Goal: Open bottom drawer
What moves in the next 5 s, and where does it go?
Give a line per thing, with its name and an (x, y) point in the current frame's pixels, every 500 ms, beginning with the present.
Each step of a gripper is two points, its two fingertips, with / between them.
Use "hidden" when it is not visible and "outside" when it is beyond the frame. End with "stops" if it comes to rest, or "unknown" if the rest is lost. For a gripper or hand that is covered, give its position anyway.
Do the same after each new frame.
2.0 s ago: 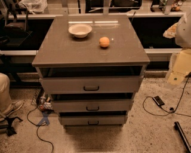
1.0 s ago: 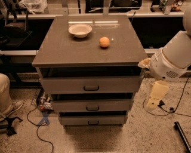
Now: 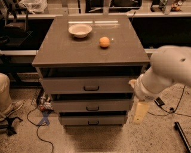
white robot gripper with yellow fingers: (129, 82)/(136, 123) (123, 86)/(127, 124) (118, 90)/(122, 127) (115, 96)/(119, 131) (111, 102)/(115, 134) (108, 108)/(112, 137) (106, 111)/(110, 139) (107, 115)/(111, 141) (107, 114)/(111, 140) (107, 114)/(110, 138) (106, 114)/(108, 138)

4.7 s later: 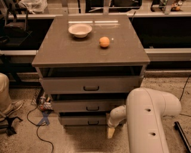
grey drawer with black handle: (93, 118) (93, 118) (93, 118) (93, 119) (93, 121) stops
white robot gripper with yellow fingers: (106, 114)/(109, 138) (106, 114)/(108, 138) (106, 114)/(107, 137) (106, 115)/(105, 130) (106, 119)/(106, 124) (109, 114)/(108, 134) (109, 113)/(108, 137) (109, 113)/(109, 137) (110, 115)/(109, 136) (111, 118)/(110, 134) (111, 120)/(110, 129)

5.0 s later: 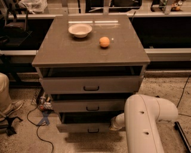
grey drawer with black handle: (93, 123) (93, 124) (93, 125) (93, 126) stops
white robot gripper with yellow fingers: (111, 120)/(110, 129) (111, 123)/(110, 131) (112, 125)/(111, 134) (112, 127)/(111, 136) (113, 128)/(112, 138) (114, 127)/(112, 140) (115, 125)/(112, 141) (115, 122)/(113, 148) (114, 124)/(115, 151) (113, 127)/(115, 152) (113, 130)/(113, 149)

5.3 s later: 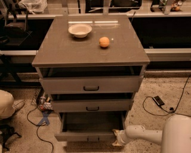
grey drawer with black handle: (93, 127) (93, 128) (93, 128) (93, 129) (93, 130) (93, 130) (93, 130) (93, 131) (93, 131) (93, 133) (93, 134)
white robot gripper with yellow fingers: (113, 130)/(113, 144) (113, 131)/(112, 142) (113, 131)/(112, 141) (113, 132)/(112, 142) (112, 135)/(113, 149) (113, 129)/(117, 152) (113, 130)/(117, 152) (114, 134)/(116, 150) (114, 137)/(114, 148) (114, 141)/(115, 150) (115, 143)/(115, 152)

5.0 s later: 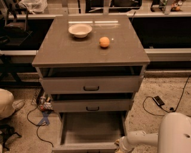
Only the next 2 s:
white robot gripper with yellow fingers: (115, 143)/(115, 152) (115, 141)/(117, 152) (116, 140)/(118, 152) (120, 133)/(123, 152) (124, 128)/(127, 152)

